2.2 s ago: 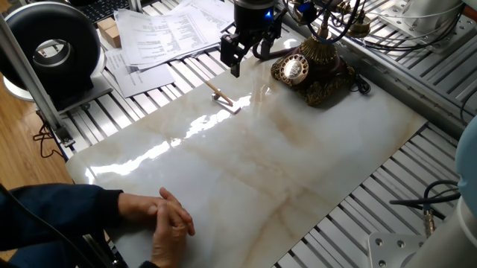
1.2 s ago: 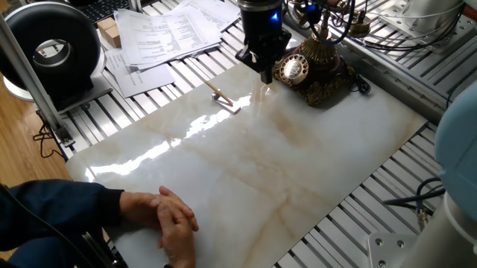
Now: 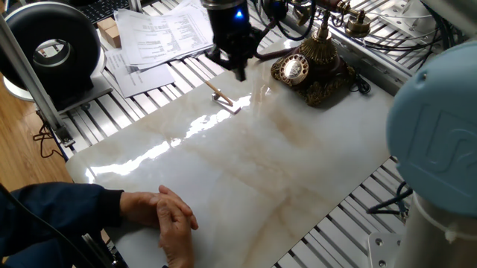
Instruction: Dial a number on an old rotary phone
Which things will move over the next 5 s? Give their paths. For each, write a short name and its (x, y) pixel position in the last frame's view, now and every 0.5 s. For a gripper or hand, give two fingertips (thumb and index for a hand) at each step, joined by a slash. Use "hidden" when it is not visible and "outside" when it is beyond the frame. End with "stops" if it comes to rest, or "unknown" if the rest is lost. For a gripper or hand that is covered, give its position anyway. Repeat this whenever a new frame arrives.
gripper: (240, 80)/(241, 80) (211, 74)/(211, 74) (212, 76)/(213, 75) (230, 72)/(230, 71) (221, 60)/(222, 60) (213, 67)/(214, 67) (223, 66)/(223, 66) (220, 59)/(221, 58) (215, 56)/(216, 56) (204, 61)/(215, 53) (203, 72)/(214, 63)

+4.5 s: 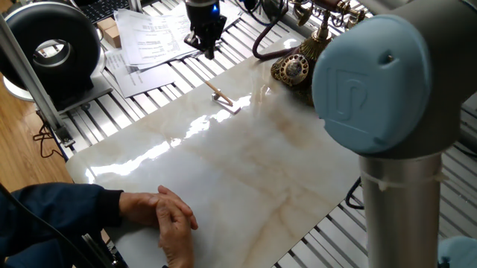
gripper: (203, 63)/(214, 53) (204, 74)/(215, 65) (208, 81)/(218, 73) (202, 87)/(212, 78) (201, 88)/(210, 79) (205, 86)/(213, 78) (208, 86)/(217, 77) (208, 87)/(218, 78) (205, 90)/(215, 82) (205, 93)/(215, 85) (207, 94)/(216, 86)

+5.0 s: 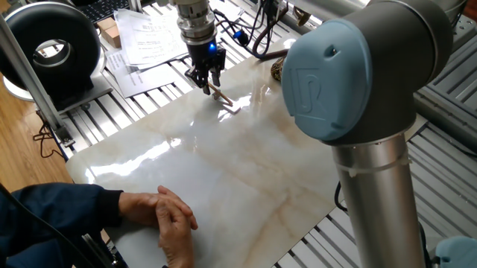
wooden stick: (218, 92) (218, 92) (218, 92) (217, 90) (216, 88) (211, 76) (205, 59) (198, 53) (191, 58) (191, 55) (204, 49)
gripper: (207, 93)/(216, 86) (206, 94)/(215, 87) (208, 93)/(213, 89) (209, 92)/(210, 91) (209, 89)/(209, 89) (200, 72)/(201, 72) (192, 58)/(192, 58) (186, 55)/(186, 55) (178, 61)/(178, 60) (177, 57)/(177, 57) (187, 53)/(187, 52)

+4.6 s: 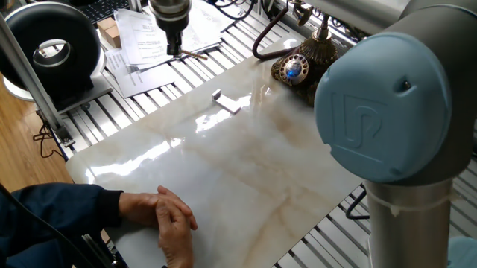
wooden stick: (191, 54) (207, 48) (224, 43) (229, 39) (232, 36) (242, 35) (262, 40) (274, 46) (277, 46) (280, 43) (282, 45)
hand on the left: (153, 202)/(192, 214) (153, 202)/(192, 214) (153, 202)/(192, 214) (153, 202)/(192, 214) (153, 202)/(192, 214) (153, 202)/(192, 214) (153, 202)/(192, 214) (153, 202)/(192, 214) (157, 202)/(194, 210) (173, 189)/(200, 182) (187, 128)/(199, 117)
hand on the right: (160, 203)/(159, 196) (160, 203)/(159, 196) (160, 203)/(159, 196) (160, 203)/(159, 196) (160, 203)/(159, 196) (160, 203)/(159, 196) (160, 203)/(159, 196) (160, 203)/(159, 196) (161, 203)/(162, 194) (179, 196)/(188, 183) (227, 167)/(248, 158)
gripper: (178, 56)/(178, 55) (189, 52)/(189, 51) (212, 46)/(212, 46) (219, 44)/(219, 43) (216, 39)/(216, 38) (225, 38)/(225, 37) (245, 43)/(245, 42) (258, 50)/(258, 49) (262, 49)/(262, 48) (265, 47)/(264, 47) (266, 50)/(266, 49)

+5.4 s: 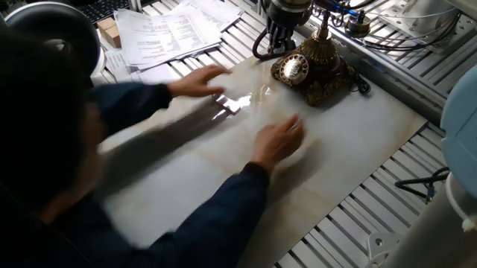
wooden stick: (285, 51) (286, 53) (287, 55) (288, 56) (289, 57) (291, 58) stops
hand on the left: (224, 90)/(230, 71) (243, 85)/(249, 67) (262, 81)/(267, 63) (270, 79)/(275, 62) (270, 78)/(275, 62) stops
hand on the right: (268, 127)/(297, 116) (278, 118)/(306, 104) (288, 109)/(315, 92) (292, 105)/(318, 87) stops
gripper: (271, 56)/(271, 55) (273, 58)/(273, 57) (273, 61)/(273, 60) (274, 62)/(274, 61) (278, 62)/(277, 62) (277, 64)/(276, 63) (279, 64)/(279, 64) (282, 64)/(282, 64) (284, 65)/(284, 64) stops

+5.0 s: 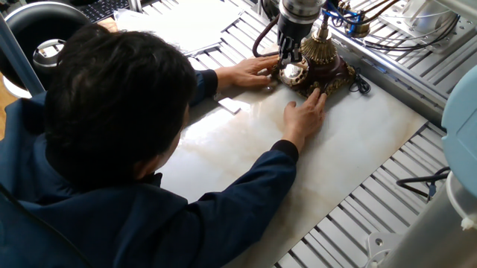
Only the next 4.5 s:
wooden stick: (293, 60) (293, 60) (294, 60) (294, 61) (293, 63) (291, 66) (288, 69) (286, 71) stops
gripper: (285, 68)/(285, 67) (285, 69)/(285, 68) (286, 69)/(286, 69) (287, 70)/(287, 69) (285, 73)/(285, 73) (283, 76)/(282, 76) (279, 78)/(279, 77) (277, 77)/(277, 76) (272, 77)/(272, 76) (271, 77)/(270, 76)

